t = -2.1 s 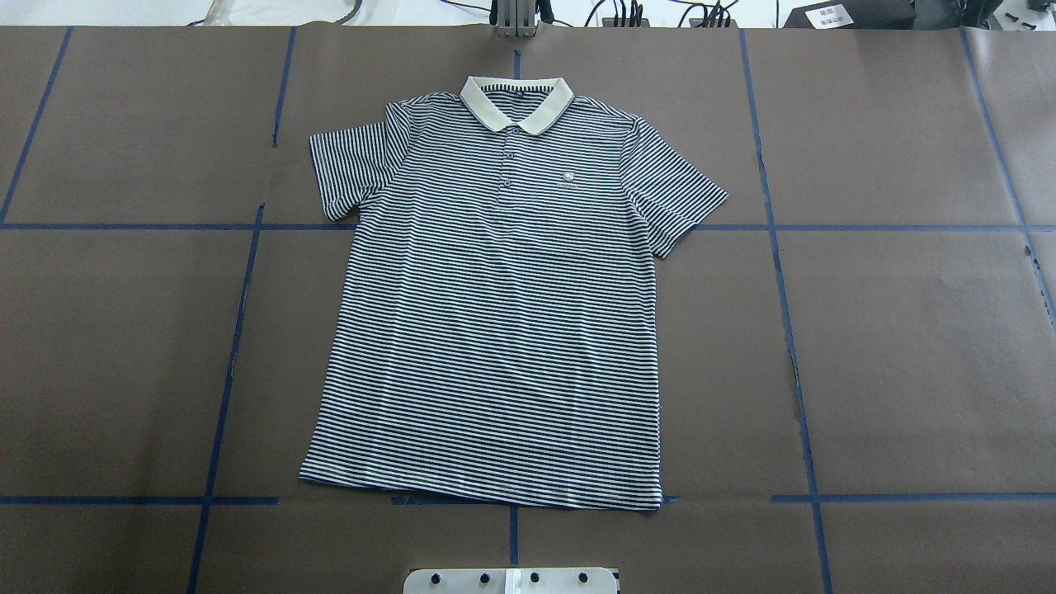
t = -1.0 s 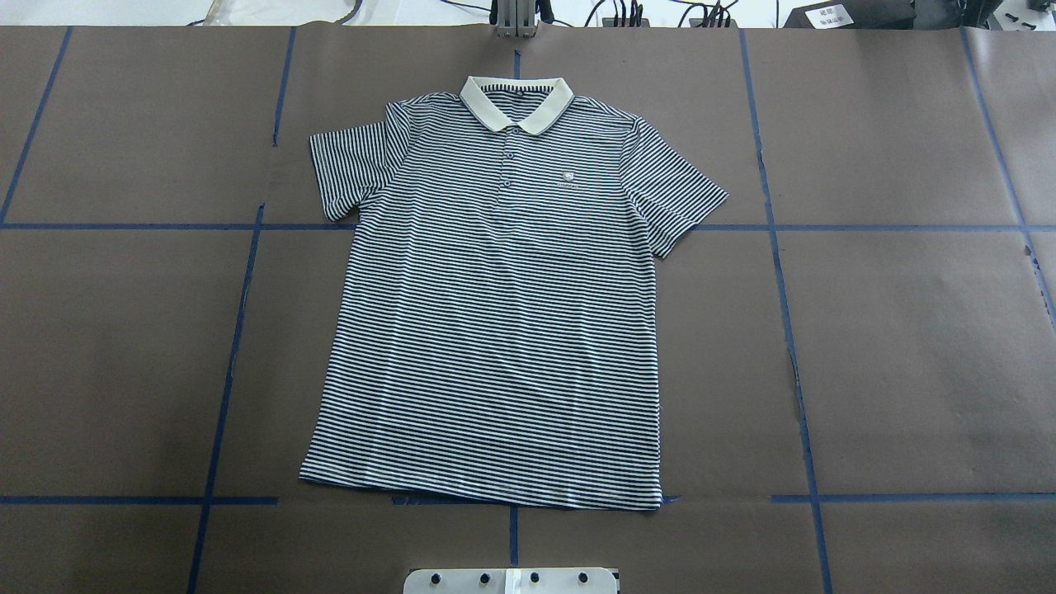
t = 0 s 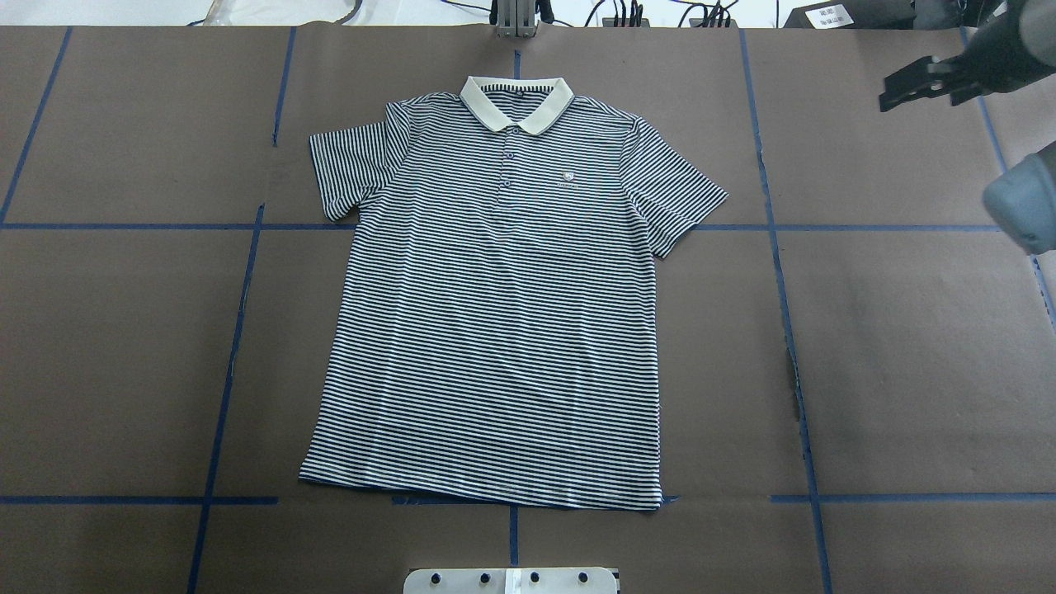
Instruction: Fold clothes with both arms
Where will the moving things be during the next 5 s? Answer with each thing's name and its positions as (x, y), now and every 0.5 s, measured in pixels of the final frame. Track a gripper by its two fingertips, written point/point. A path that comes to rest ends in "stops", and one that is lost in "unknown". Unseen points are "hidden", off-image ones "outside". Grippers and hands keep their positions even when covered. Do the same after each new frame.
robot's right gripper: (876, 106)/(941, 100) (747, 133)/(784, 136) (714, 169)/(743, 172) (707, 183)/(734, 186) (704, 192)/(731, 194) (704, 195)/(730, 197) (715, 195)/(717, 195) (699, 181)/(700, 181) (609, 156)/(609, 156) (560, 152)/(561, 152) (536, 161)/(556, 165)

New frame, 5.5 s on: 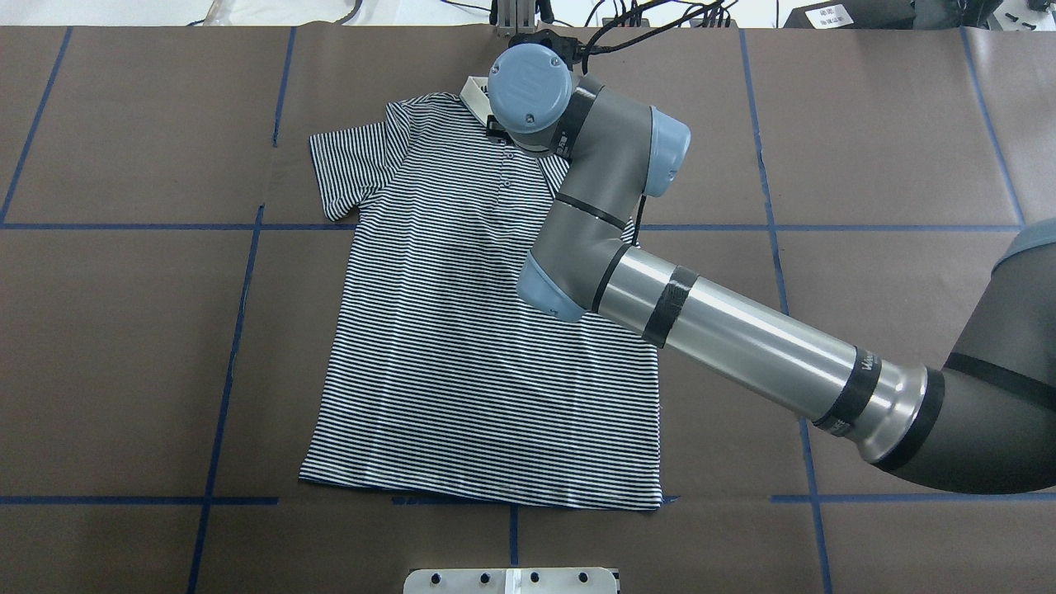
robot's left gripper: outside outside/(2, 88) (132, 80)/(172, 86) (247, 104)/(282, 106) (288, 126)/(319, 128) (298, 126)/(325, 128) (300, 129)/(326, 131) (306, 136)/(331, 138) (313, 140)/(328, 141) (326, 141)/(327, 141) (356, 123)/(357, 123)
robot's right gripper: (521, 130)/(579, 133) (592, 85)/(653, 85) (777, 76)/(838, 69) (905, 89)/(963, 76) (916, 95)/(974, 81) stops

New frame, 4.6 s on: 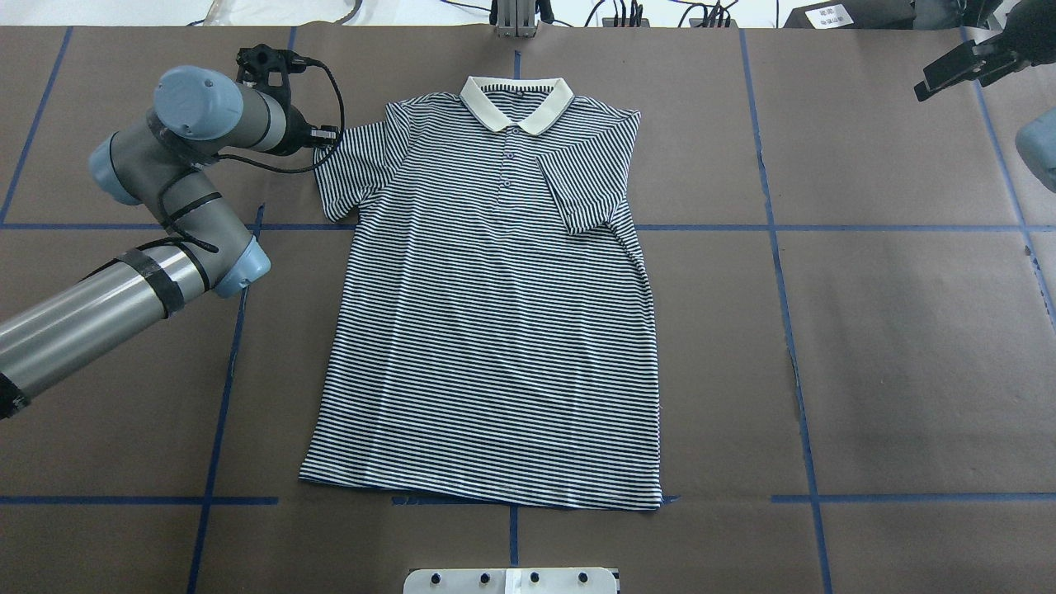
robot's left gripper: (328, 139)/(329, 139) (362, 123)/(363, 123) (437, 151)/(438, 151) (443, 160)/(464, 159) (429, 162)/(488, 164) (357, 201)/(418, 209) (300, 307)/(361, 309) (307, 422)/(349, 416) (302, 462)/(336, 456) (299, 468)/(331, 462) (299, 469)/(330, 463)
robot's right gripper: (918, 95)/(976, 82) (918, 95)/(976, 82) (918, 94)/(976, 81) (915, 91)/(974, 78) (865, 92)/(926, 87) (721, 203)/(786, 212) (624, 387)/(690, 400) (606, 465)/(670, 481) stops

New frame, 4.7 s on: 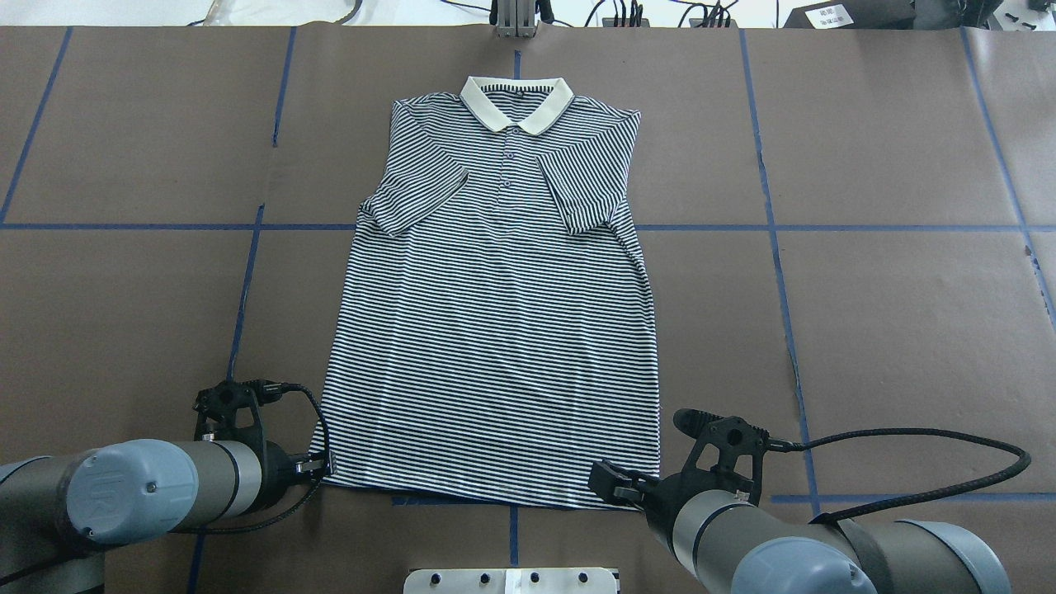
robot's left gripper: (298, 468)/(330, 463) (301, 468)/(329, 463) (317, 466)/(317, 466) (310, 468)/(320, 467) (299, 470)/(327, 466) (302, 471)/(326, 468) (314, 469)/(316, 469) (316, 468)/(317, 468) (319, 466)/(320, 466) (320, 473)/(321, 473) (319, 474)/(320, 474)
robot's right gripper: (605, 469)/(671, 486) (605, 468)/(671, 485) (605, 468)/(672, 485) (605, 469)/(672, 486) (605, 469)/(672, 486) (606, 469)/(673, 485) (609, 469)/(675, 486) (609, 469)/(676, 486) (610, 470)/(675, 487) (613, 482)/(665, 498) (622, 490)/(663, 505)

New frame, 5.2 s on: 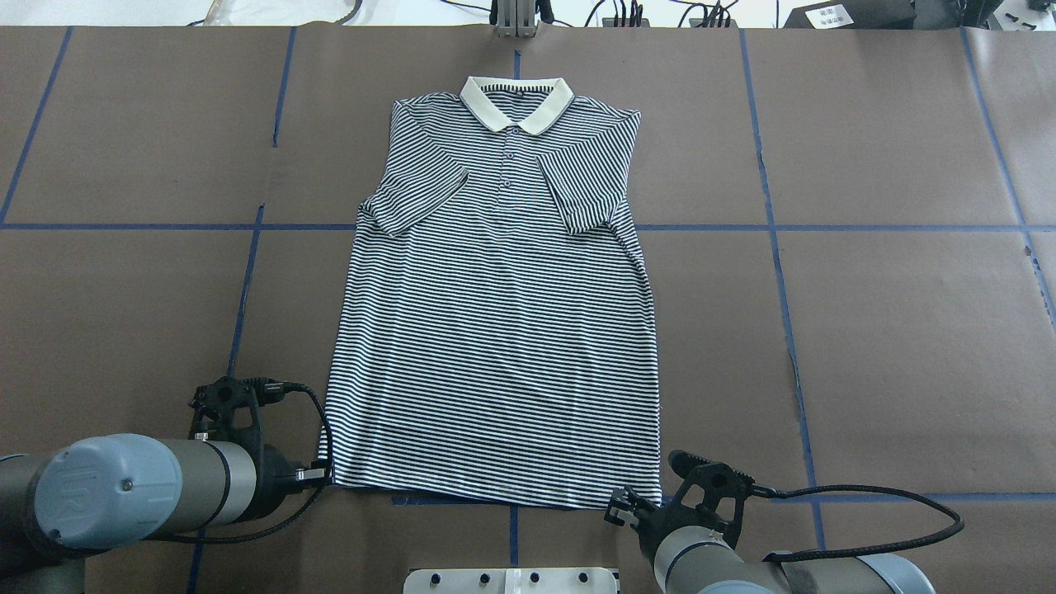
striped polo shirt: (497, 304) (497, 304) (497, 304) (497, 304) (497, 365) (498, 375) (488, 297) (480, 274) stops
robot's left gripper: (319, 474)/(319, 474) (318, 474)/(319, 474) (319, 475)/(319, 474) (318, 475)/(319, 475) (253, 527)/(254, 527) (270, 463)/(271, 463) (264, 239)/(265, 239) (284, 158)/(285, 158) (306, 149)/(306, 149) (327, 180)/(330, 180) (296, 194)/(339, 202)
robot's right gripper: (624, 492)/(662, 506) (631, 493)/(663, 504) (640, 494)/(650, 498) (652, 479)/(653, 479) (715, 514)/(717, 514) (710, 478)/(712, 479) (675, 315)/(677, 315) (639, 204)/(640, 205) (632, 178)/(633, 178) (640, 185)/(641, 185) (636, 168)/(676, 171)

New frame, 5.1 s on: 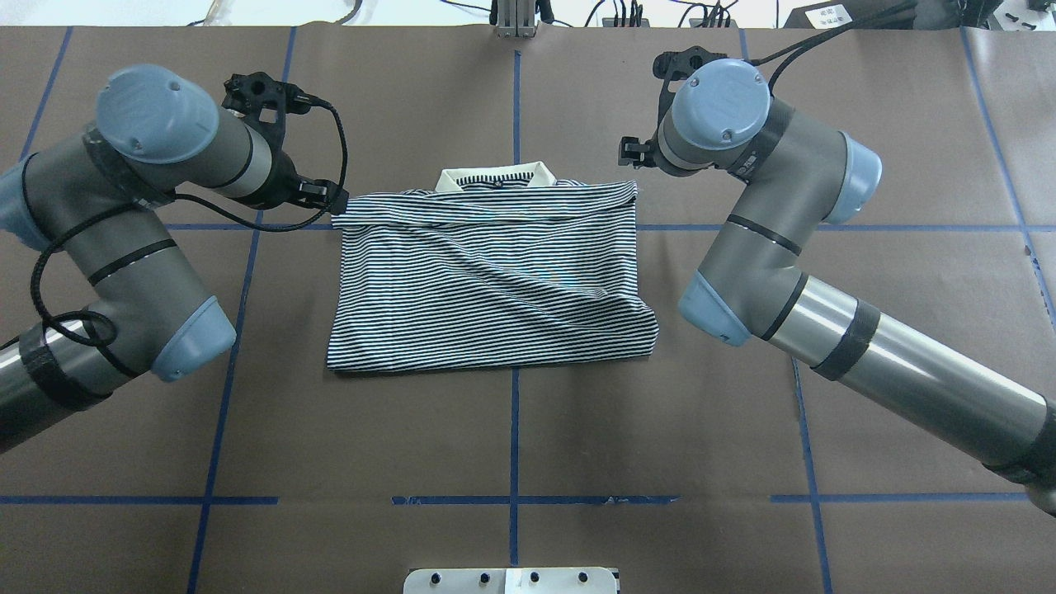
striped polo shirt: (488, 274) (488, 274) (488, 274) (488, 274) (484, 274) (453, 254) (406, 221) (384, 205) (375, 198) stops
robot's left gripper: (282, 199)/(335, 209) (275, 299)/(331, 302) (316, 353)/(348, 350) (332, 363)/(355, 361) (339, 362)/(341, 361) (272, 279)/(273, 279) (261, 141)/(262, 141) (253, 85)/(256, 85) (197, 56)/(250, 69) (185, 56)/(242, 72) (182, 57)/(239, 72)
robot's right gripper: (640, 165)/(690, 166) (652, 163)/(713, 161) (653, 163)/(714, 161) (656, 165)/(717, 163) (657, 166)/(719, 164) (657, 165)/(718, 164) (655, 165)/(717, 166) (650, 166)/(711, 167) (572, 161)/(627, 176) (476, 169)/(513, 188) (464, 183)/(498, 201)

